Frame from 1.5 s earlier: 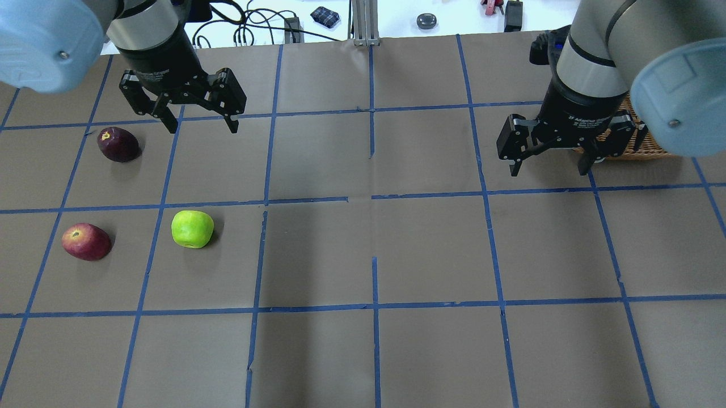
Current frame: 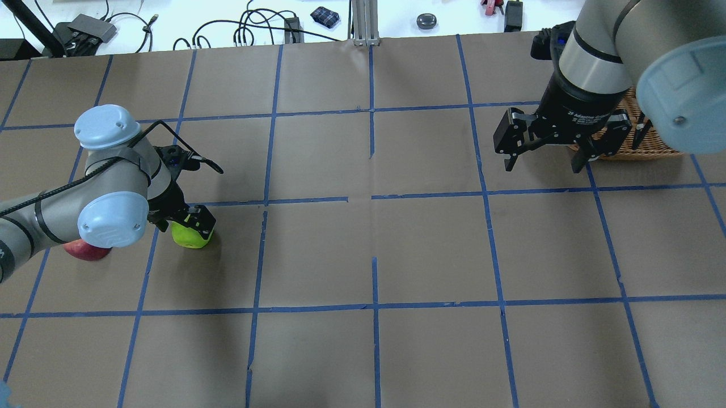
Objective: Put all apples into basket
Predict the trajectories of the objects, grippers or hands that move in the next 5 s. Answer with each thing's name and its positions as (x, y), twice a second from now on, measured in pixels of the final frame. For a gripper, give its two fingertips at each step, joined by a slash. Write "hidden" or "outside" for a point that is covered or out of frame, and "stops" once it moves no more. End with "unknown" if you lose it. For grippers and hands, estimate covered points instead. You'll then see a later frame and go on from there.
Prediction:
green apple: (193, 229) (226, 214) (283, 200) (364, 190) (356, 193) (370, 184) stops
red apple: (86, 241) (86, 241) (86, 241) hidden (86, 241) (86, 241) (86, 241) (86, 241) (86, 241) (88, 237) (108, 198)
robot's left gripper: (176, 229)/(213, 234) (199, 217)/(233, 215) (297, 201)/(330, 188) (355, 198)/(384, 181) (313, 191)/(351, 177) (202, 181)/(245, 181) (109, 189)/(150, 198) (59, 209)/(96, 221) (74, 231)/(107, 241) (81, 235)/(108, 243) (99, 198)/(131, 200)
robot's right gripper: (508, 167)/(569, 169) (511, 165)/(571, 167) (512, 157)/(571, 159) (503, 151)/(559, 153) (498, 153)/(552, 155) (457, 155)/(507, 154) (384, 175)/(428, 165) (356, 189)/(394, 176) (356, 183)/(392, 166) (357, 185)/(391, 169) (354, 191)/(388, 175)

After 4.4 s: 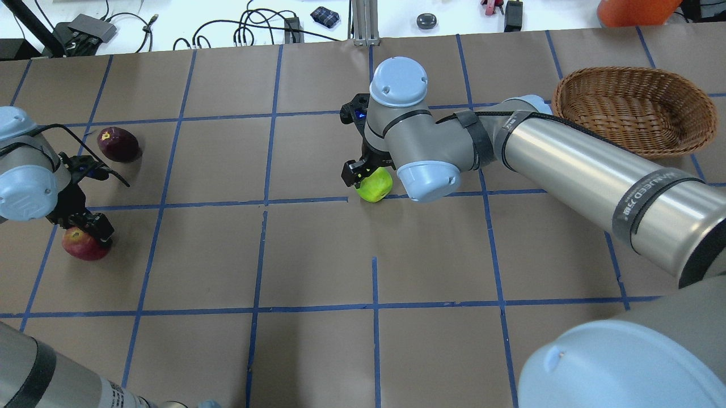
green apple: (374, 184) (373, 187) (404, 170) (488, 137) (622, 101) (675, 95) (677, 105) (674, 110) stops
red apple: (86, 241) (105, 203) (188, 174) (293, 161) (364, 187) (370, 193) stops
robot's left gripper: (80, 236)/(109, 244) (93, 204)/(124, 208) (160, 168)/(195, 162) (278, 167)/(310, 155) (349, 194)/(379, 180) (336, 188)/(373, 173) (232, 153)/(274, 144) (118, 140)/(160, 137) (94, 116)/(131, 122) (98, 135)/(132, 141) (106, 148)/(132, 153)
robot's right gripper: (358, 184)/(392, 168) (354, 191)/(388, 175) (365, 182)/(396, 169) (464, 139)/(500, 129) (604, 99)/(644, 91) (656, 95)/(696, 86) (661, 104)/(697, 97) (658, 110)/(694, 103) (659, 108)/(700, 99) (648, 95)/(693, 87) (537, 93)/(580, 85)

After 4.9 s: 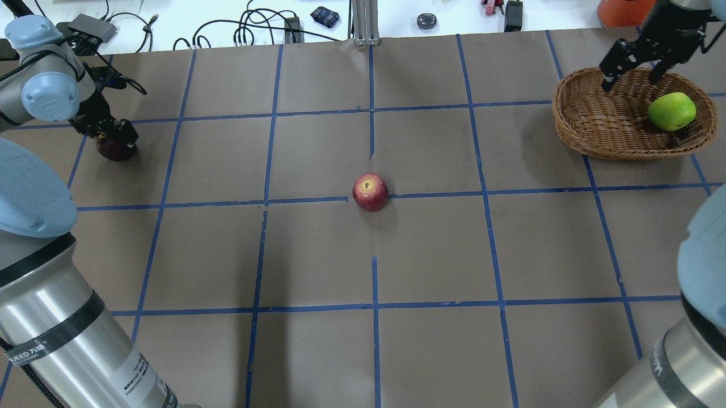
red apple: (370, 193) (370, 193) (370, 193) (370, 193) (370, 193) (378, 184) (470, 143) (563, 113) (640, 94) (642, 108) (636, 116)
dark purple apple: (118, 144) (120, 143) (168, 159) (221, 178) (262, 180) (287, 183) (329, 184) (353, 186) (361, 189) stops
robot's left gripper: (106, 147)/(132, 153) (112, 146)/(139, 149) (158, 168)/(187, 164) (211, 187)/(242, 180) (255, 189)/(286, 182) (274, 191)/(305, 182) (320, 191)/(350, 179) (347, 199)/(381, 185) (348, 183)/(389, 168) (299, 159)/(348, 148) (224, 136)/(275, 135)
robot's right gripper: (574, 89)/(617, 80) (442, 118)/(488, 114) (370, 152)/(413, 159) (353, 179)/(394, 187) (353, 189)/(392, 197) (361, 185)/(393, 191) (445, 140)/(481, 147) (581, 102)/(620, 100) (631, 99)/(667, 92) (627, 112)/(661, 105) (623, 117)/(661, 110)

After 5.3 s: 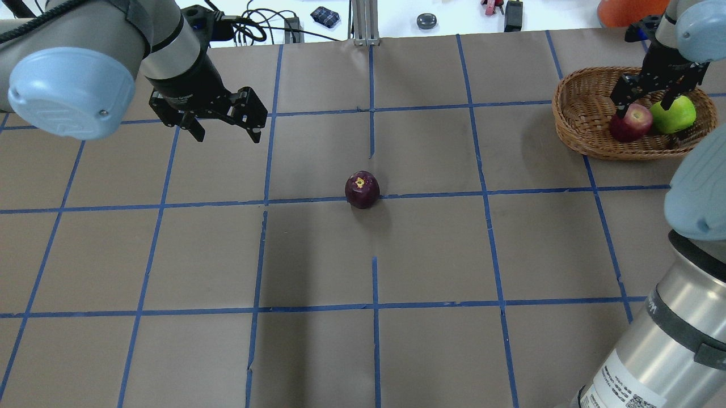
dark purple apple: (362, 189) (362, 189) (362, 189) (362, 189) (362, 189) (362, 189) (363, 191) (389, 173) (495, 123) (585, 100) (601, 106)
robot's left gripper: (205, 138)/(256, 138) (196, 139)/(248, 140) (195, 136)/(248, 137) (194, 136)/(247, 137) (194, 136)/(246, 137) (194, 137)/(246, 137) (196, 137)/(248, 137) (201, 134)/(252, 134) (197, 134)/(249, 134) (194, 133)/(247, 132) (194, 122)/(247, 120)
robot's right gripper: (622, 114)/(665, 107) (565, 101)/(609, 96) (451, 119)/(494, 118) (379, 153)/(423, 158) (343, 179)/(384, 186) (338, 176)/(377, 184) (344, 185)/(380, 193) (362, 173)/(394, 180) (487, 110)/(524, 115) (584, 94)/(622, 91) (593, 101)/(629, 99)

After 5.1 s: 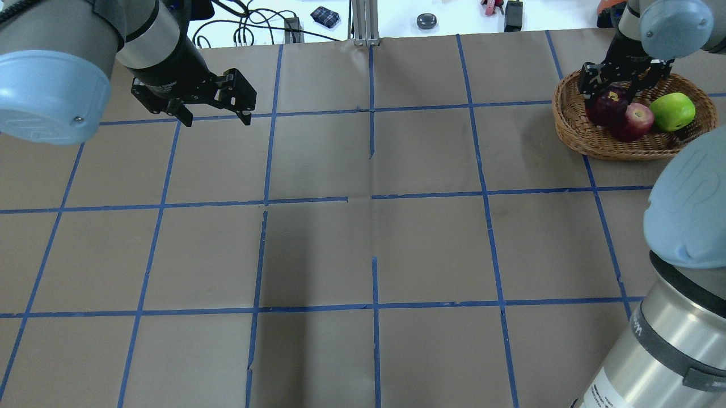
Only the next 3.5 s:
dark purple apple: (606, 108) (603, 115) (598, 107) (593, 98) (591, 95) hidden hidden hidden
robot's right gripper: (590, 104)/(626, 102) (586, 105)/(626, 103) (597, 91)/(649, 90) (557, 112)/(620, 111) (527, 135)/(589, 134) (522, 166)/(583, 167) (520, 171)/(582, 172) (516, 173)/(578, 172)

